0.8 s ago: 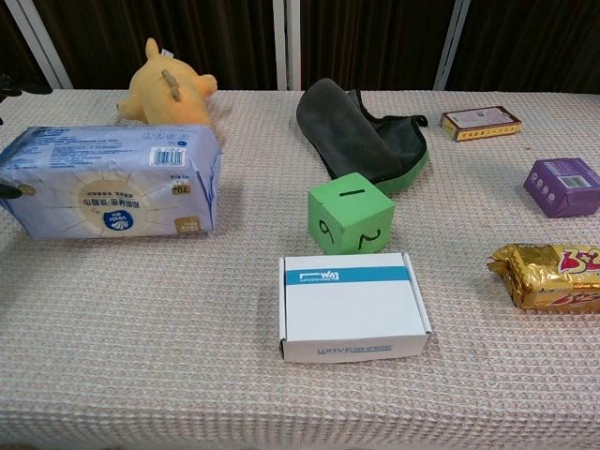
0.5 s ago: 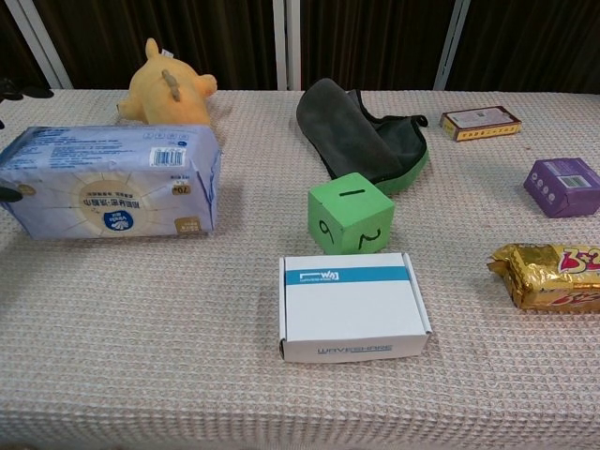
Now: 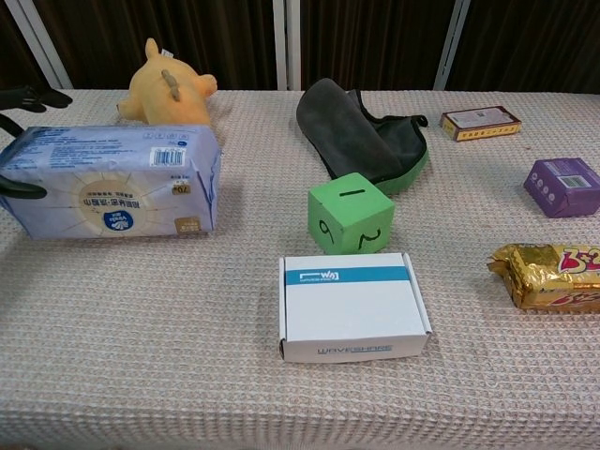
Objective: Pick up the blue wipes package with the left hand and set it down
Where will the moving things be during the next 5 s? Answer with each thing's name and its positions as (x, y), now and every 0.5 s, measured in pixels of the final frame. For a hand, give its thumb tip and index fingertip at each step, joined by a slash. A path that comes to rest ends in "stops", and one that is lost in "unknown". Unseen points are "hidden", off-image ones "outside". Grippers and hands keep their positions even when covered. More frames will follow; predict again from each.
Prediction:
blue wipes package: (111, 182) (108, 177) (82, 155) (36, 124) (34, 144) (54, 155) (61, 145) (64, 142) (63, 141) (63, 142) (58, 137)
left five-fingered robot hand: (46, 193)/(72, 100) (59, 193)/(91, 107) (40, 166)/(71, 79) (0, 123)/(32, 34) (0, 145)/(68, 70) (0, 157)/(110, 78) outside outside outside outside (1, 119)/(86, 35)

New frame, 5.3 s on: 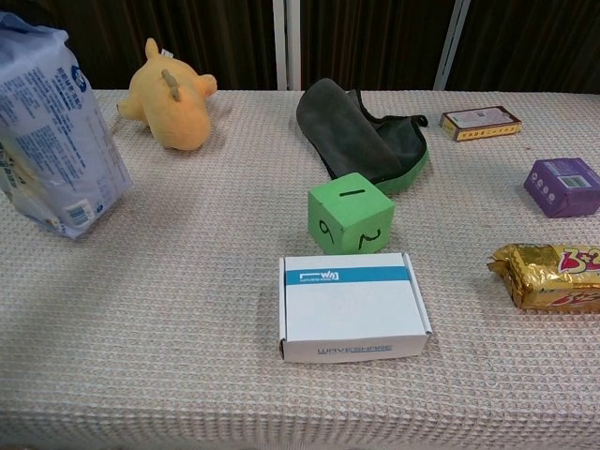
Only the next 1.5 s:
blue wipes package: (49, 127) (0, 127) (30, 188) (75, 201)
left five-fingered robot hand: (0, 105)/(62, 21) outside (8, 192)/(108, 129) (62, 166)/(165, 82)

